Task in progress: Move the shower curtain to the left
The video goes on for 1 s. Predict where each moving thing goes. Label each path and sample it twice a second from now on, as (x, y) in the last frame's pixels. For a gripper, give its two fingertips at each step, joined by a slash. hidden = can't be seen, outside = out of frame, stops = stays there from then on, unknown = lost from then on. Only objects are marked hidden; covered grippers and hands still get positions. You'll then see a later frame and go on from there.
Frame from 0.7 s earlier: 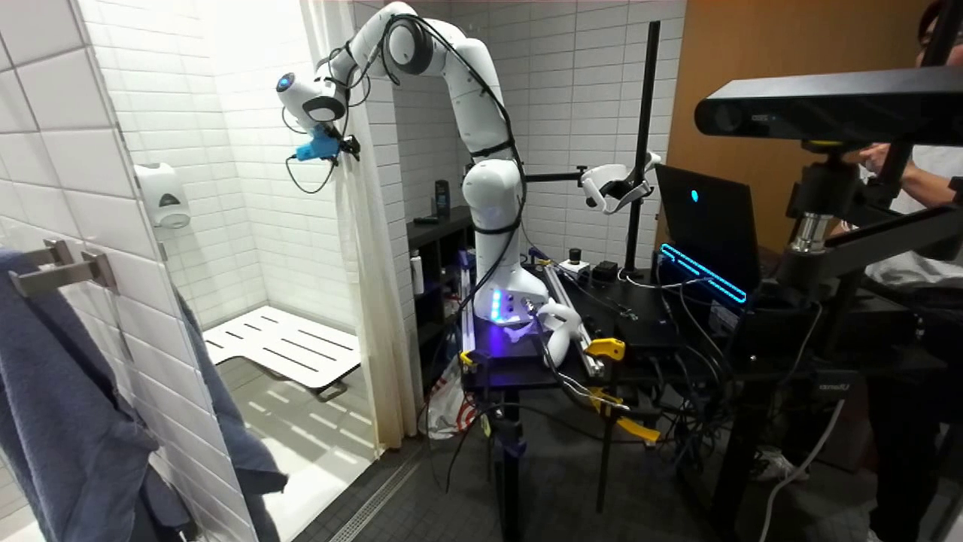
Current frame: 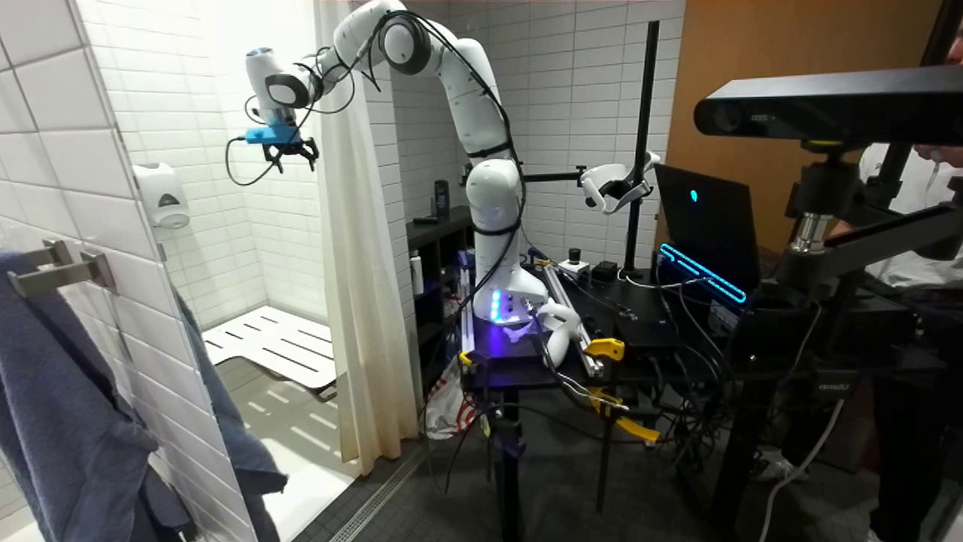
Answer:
black robot gripper: (281, 172)/(313, 170) (247, 182)/(285, 179) (230, 184)/(268, 182)

